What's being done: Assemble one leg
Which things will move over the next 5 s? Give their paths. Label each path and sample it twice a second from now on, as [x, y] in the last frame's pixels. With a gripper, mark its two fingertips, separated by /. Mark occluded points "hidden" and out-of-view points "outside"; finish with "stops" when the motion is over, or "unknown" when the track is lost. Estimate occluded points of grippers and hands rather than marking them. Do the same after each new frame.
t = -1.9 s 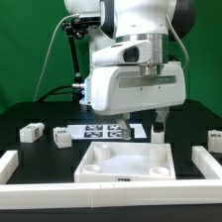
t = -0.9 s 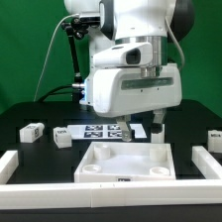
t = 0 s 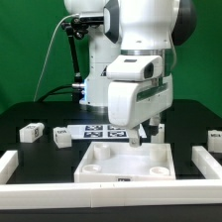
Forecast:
white square tabletop: [128, 163] [128, 163] [128, 163] [128, 163] [127, 165] [129, 164] [140, 163] [145, 163] [154, 165] [156, 166] [156, 165]
gripper: [137, 146]/[151, 136] [134, 151]/[138, 138] [126, 162]/[132, 148] [126, 161]/[131, 150] [128, 156]/[129, 154] [128, 156]/[129, 154] [140, 155]/[140, 154] [146, 155]/[146, 153] [148, 157]/[147, 155] [153, 156]/[152, 155] [153, 159]/[152, 152]

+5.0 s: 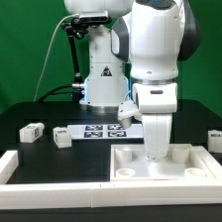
gripper: [153, 159]/[152, 152] [154, 163]/[151, 148] [163, 143]/[164, 131] [174, 130]/[181, 121] [175, 129]/[198, 123] [194, 128]/outside [195, 126]/outside [196, 124]/outside [200, 124]/outside [198, 135]/outside [200, 139]/outside

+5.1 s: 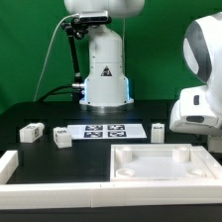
white table leg with tags: [215, 140] [210, 130] [204, 120] [199, 113] [195, 110] [189, 107] [183, 110] [195, 127] [200, 132] [203, 139] [196, 147]
gripper: [200, 139]/outside [208, 140]/[220, 141] [203, 133]/[217, 133] [192, 106]/[206, 106] [194, 116]/[208, 115] [180, 106]/[195, 104] [170, 109]/[186, 107] [190, 126]/[206, 124] [194, 128]/[209, 126] [196, 139]/[211, 137] [185, 147]/[202, 145]

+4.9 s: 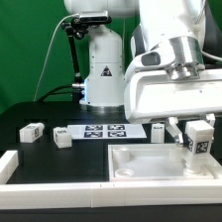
white square tabletop: [154, 165] [150, 164] [150, 164] [150, 164] [150, 164] [150, 164] [150, 164] [151, 164] [152, 164] [158, 162] [157, 162]
white table leg with tags: [197, 146] [192, 151] [191, 151] [191, 151] [191, 151] [191, 151] [191, 151] [192, 150] [193, 150] [198, 149] [197, 149]
gripper: [188, 145]/[204, 143] [181, 151]/[197, 149] [176, 153]/[200, 150] [170, 154]/[206, 150] [172, 143]/[209, 139] [169, 150]/[206, 144] [174, 150]/[211, 141] [184, 148]/[201, 144] [186, 146]/[204, 145] [193, 143]/[208, 147] [197, 142]/[208, 148]

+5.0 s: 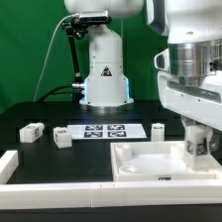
gripper: [197, 142]/[208, 148] [183, 142]/[219, 148] [177, 146]/[218, 145] [175, 148]/[211, 144] [184, 147]/[202, 146] [186, 148]/[203, 149] [186, 147]/[200, 151] [191, 147]/[195, 152] [193, 146]/[193, 152] [187, 144]/[202, 155] [184, 144]/[217, 151]

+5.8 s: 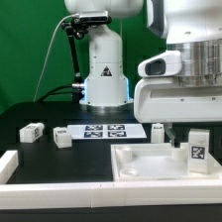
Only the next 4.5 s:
gripper: [180, 147]/[220, 147] [190, 147]/[209, 147] [193, 146]/[209, 148] [198, 146]/[207, 150] [204, 144]/[204, 150] [206, 144]/[205, 152] [199, 143]/[212, 154] [187, 145]/[218, 152] [178, 146]/[219, 148] [185, 147]/[208, 148]

